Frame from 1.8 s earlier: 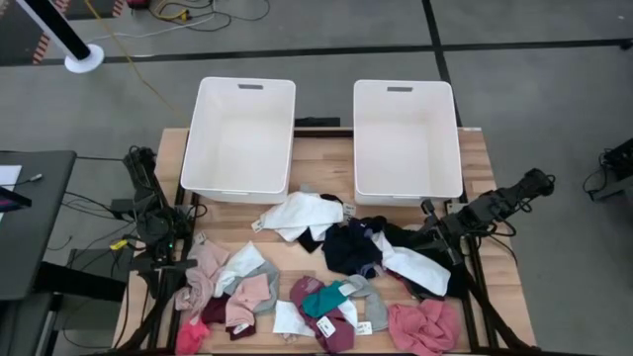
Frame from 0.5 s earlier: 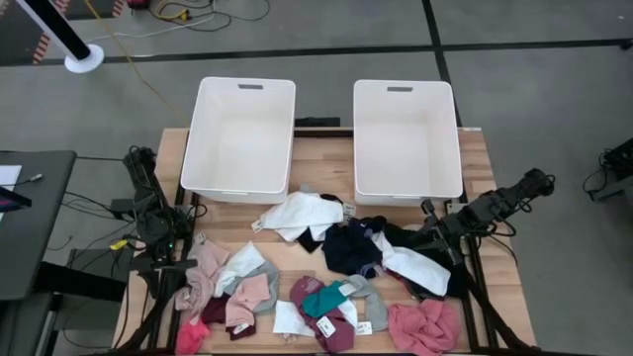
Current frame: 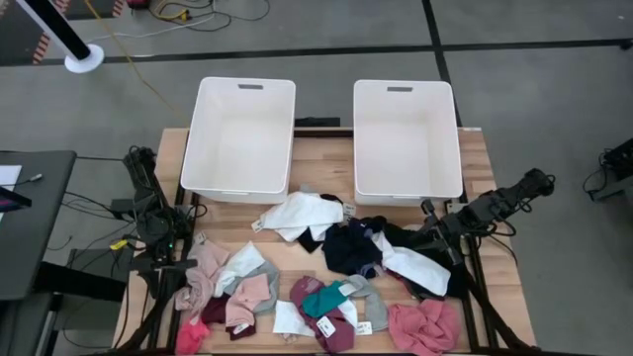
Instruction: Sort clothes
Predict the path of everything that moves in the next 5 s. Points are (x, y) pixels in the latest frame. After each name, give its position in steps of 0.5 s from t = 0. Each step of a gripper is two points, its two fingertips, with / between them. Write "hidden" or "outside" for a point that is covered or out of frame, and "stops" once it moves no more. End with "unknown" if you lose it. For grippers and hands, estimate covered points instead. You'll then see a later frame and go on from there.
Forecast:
robot's left gripper: (169, 299)/(155, 299) (168, 299)/(155, 299) (158, 301)/(147, 303) (198, 277)/(185, 289) (198, 275)/(185, 287) (199, 276)/(186, 288) (200, 276)/(187, 288) (201, 277)/(189, 289) (202, 271)/(189, 284) (201, 257)/(190, 272) (212, 240)/(205, 258)

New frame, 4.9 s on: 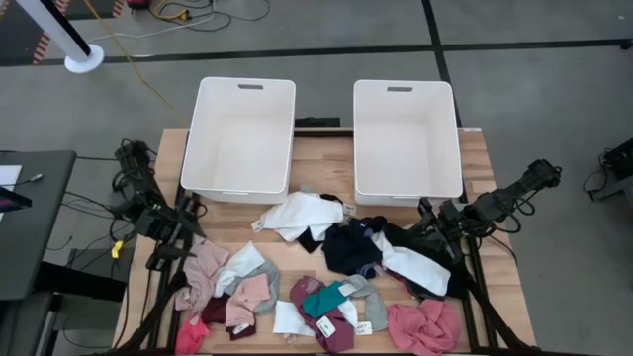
light pink sock: (206, 267) (206, 267) hidden hidden (206, 267) (209, 267) (218, 268) (227, 269) (234, 249) (239, 197) (244, 153)
robot's left gripper: (206, 240)/(198, 258) (236, 245)/(232, 263) (239, 254)/(236, 272) (216, 266)/(214, 283) (209, 272)/(208, 288) (198, 268)/(197, 283) (203, 279)/(203, 280) (214, 277)/(214, 277) (231, 252)/(231, 252) (238, 178)/(238, 178) (231, 117)/(231, 117)

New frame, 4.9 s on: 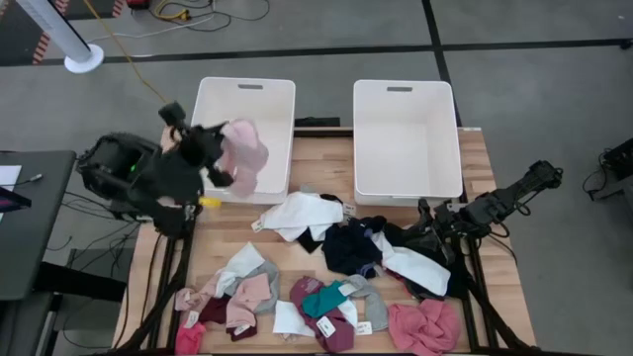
light pink sock: (242, 155) (252, 146) (270, 162) (248, 169) (258, 177) (261, 183) (254, 190) (250, 191) hidden hidden hidden
white plastic bin: (239, 139) (239, 139) (239, 139) (239, 139) (239, 140) (238, 142) (244, 143) (243, 144) (243, 144) (240, 145) (226, 149)
robot's left gripper: (231, 123)/(231, 123) (244, 120)/(244, 120) (260, 132)/(260, 132) (242, 154)/(242, 154) (258, 177)/(258, 178) (264, 185)/(266, 191) (259, 164)/(263, 175) (248, 179)/(249, 191) (254, 193)/(253, 207) (260, 202)/(260, 207) (269, 202)/(269, 203)

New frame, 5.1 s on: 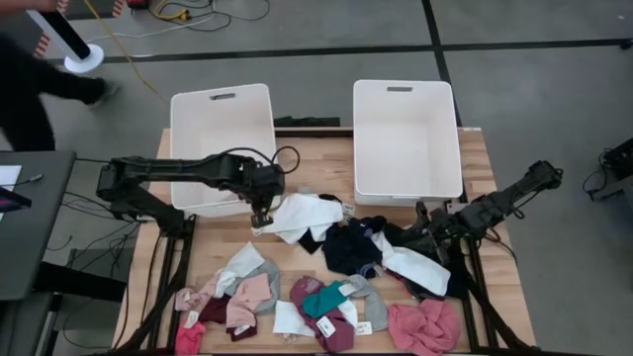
white plastic bin: (224, 150) (225, 153) (225, 153) (225, 153) (225, 153) (226, 155) (226, 155) (226, 155) (228, 160) stops
robot's left gripper: (268, 204)/(268, 205) (264, 206)/(264, 214) (263, 191)/(264, 204) (273, 208)/(271, 223) (261, 271)/(256, 286) (253, 286)/(249, 300) (239, 277)/(237, 291) (228, 261)/(229, 275) (231, 294)/(230, 308) (237, 291)/(236, 305) (243, 289)/(241, 302)

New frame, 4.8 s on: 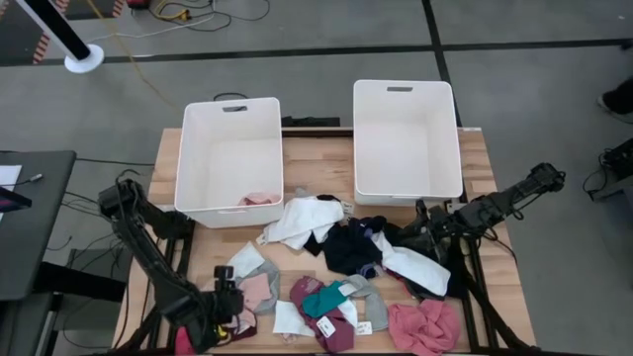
pink ankle sock: (246, 300) (248, 299) (249, 298) (257, 291) (264, 284) (272, 278) (285, 267) (298, 256) (300, 246) (309, 236) (309, 222)
robot's left gripper: (243, 293)/(241, 306) (244, 289)/(243, 298) (245, 291)/(245, 292) (253, 288)/(253, 288) (262, 275)/(262, 275) (278, 252)/(278, 252) (288, 235)/(288, 235) (291, 234)/(291, 234) (291, 234)/(291, 235) (258, 227)/(259, 238) (245, 257)/(245, 272)
robot's right gripper: (400, 242)/(397, 233) (400, 242)/(397, 233) (403, 237)/(399, 228) (407, 234)/(402, 223) (374, 254)/(369, 230) (333, 269)/(329, 246) (311, 264)/(308, 242) (301, 259)/(298, 237) (300, 246)/(300, 245) (309, 236)/(309, 236) (303, 213)/(303, 213)

